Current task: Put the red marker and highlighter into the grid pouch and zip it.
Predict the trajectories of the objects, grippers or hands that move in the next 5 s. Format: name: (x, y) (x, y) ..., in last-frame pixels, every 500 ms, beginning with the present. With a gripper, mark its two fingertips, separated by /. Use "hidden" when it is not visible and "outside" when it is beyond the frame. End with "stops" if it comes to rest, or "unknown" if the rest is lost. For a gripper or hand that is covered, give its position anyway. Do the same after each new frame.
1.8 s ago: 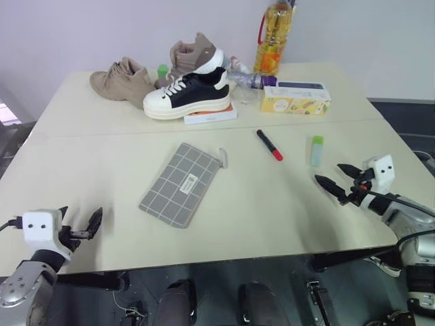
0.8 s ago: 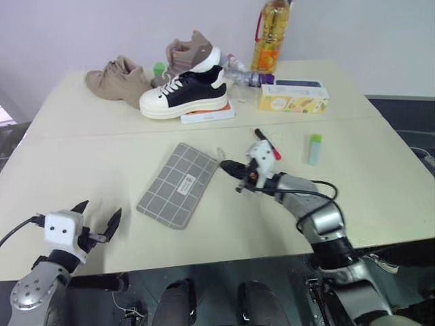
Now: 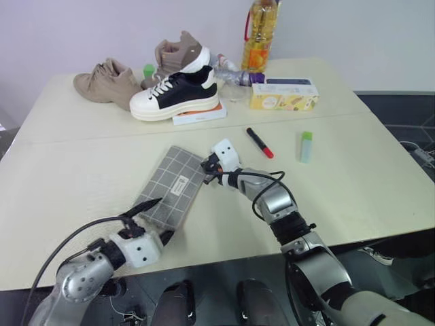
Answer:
gray grid zipper pouch: (170, 188) (170, 182) (171, 176) (186, 171) (197, 170) (208, 166) (218, 159) (212, 155) (206, 150) (204, 140) (207, 143)
black marker with red cap: (260, 143) (263, 144) (264, 144) (264, 144) (264, 144) (265, 144) (267, 145) (269, 142) (270, 138) (270, 135) (267, 138)
green highlighter: (307, 147) (309, 148) (311, 149) (310, 149) (310, 149) (312, 149) (314, 151) (315, 151) (316, 150) hidden hidden
left gripper: (162, 198)/(175, 230) (162, 193)/(166, 214) (163, 188)/(160, 200) (173, 185)/(171, 196) (184, 182)/(181, 193) (195, 177)/(193, 187) (207, 171)/(205, 180) (199, 168)/(199, 177) (189, 166)/(191, 172) (182, 159)/(186, 163) (186, 161)/(189, 166)
right gripper: (202, 166)/(203, 162) (207, 164)/(213, 157) (215, 159)/(230, 147) (223, 160)/(235, 150) (225, 164)/(231, 158) (218, 174)/(221, 170) (207, 187)/(210, 182) (234, 177)/(239, 163) (259, 156)/(264, 147) (274, 143)/(279, 136) (271, 146)/(276, 139)

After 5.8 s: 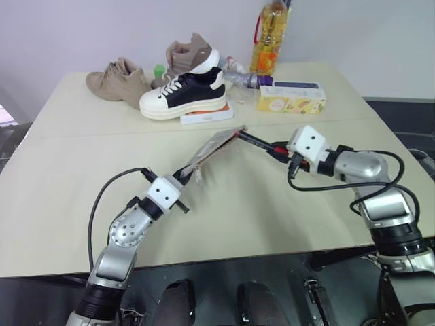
gray grid zipper pouch: (212, 149) (221, 161) (229, 174) (230, 167) (227, 157) (224, 155) (225, 155) (233, 161) (241, 172) (240, 158) (239, 144)
black marker with red cap: (262, 144) (251, 162) (241, 178) (237, 169) (234, 156) (230, 154) (231, 153) (239, 160) (248, 169) (246, 155) (245, 141)
green highlighter: hidden hidden (313, 150) hidden (310, 146) (298, 128) (275, 151) (267, 163) (250, 177) (246, 161) (243, 146)
left gripper: (191, 164)/(194, 170) (201, 174)/(201, 180) (209, 183)/(208, 190) (207, 178)/(208, 185) (207, 169)/(209, 175) (203, 168)/(205, 173) (204, 167)/(206, 173) (211, 173)/(212, 180) (219, 183)/(218, 190) (215, 171)/(217, 177) (211, 160)/(216, 164)
right gripper: (266, 151)/(271, 143) (256, 166)/(260, 158) (250, 178)/(255, 166) (275, 165)/(285, 141) (300, 150)/(314, 137) (298, 139)/(308, 132) (278, 160)/(284, 149) (271, 171)/(275, 159) (251, 181)/(249, 166) (242, 174)/(242, 164) (232, 167)/(234, 162)

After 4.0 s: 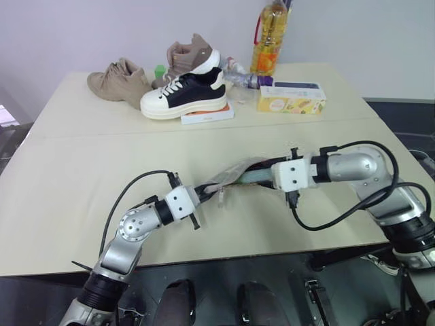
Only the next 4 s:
gray grid zipper pouch: (241, 172) (240, 158) (239, 144) (237, 134) (235, 135) (234, 137) (226, 147) (229, 143) (231, 140)
black marker with red cap: (248, 169) (246, 155) (245, 141) (242, 131) (239, 133) (238, 135) (230, 145) (233, 142) (237, 138)
green highlighter: (250, 177) (246, 161) (243, 146) (239, 134) (235, 135) (234, 137) (227, 147) (230, 143) (232, 140)
left gripper: (219, 183)/(218, 190) (215, 171)/(217, 177) (211, 160)/(216, 164) (207, 150)/(215, 154) (205, 151)/(212, 154) (204, 153)/(211, 156) (198, 160)/(204, 164) (200, 158)/(206, 161) (202, 155)/(209, 158)
right gripper: (251, 181)/(249, 166) (242, 174)/(242, 164) (232, 167)/(234, 162) (224, 163)/(228, 158) (218, 166)/(226, 154) (229, 152)/(231, 150) (274, 124)/(276, 121) (243, 142)/(245, 139) (211, 160)/(213, 157)

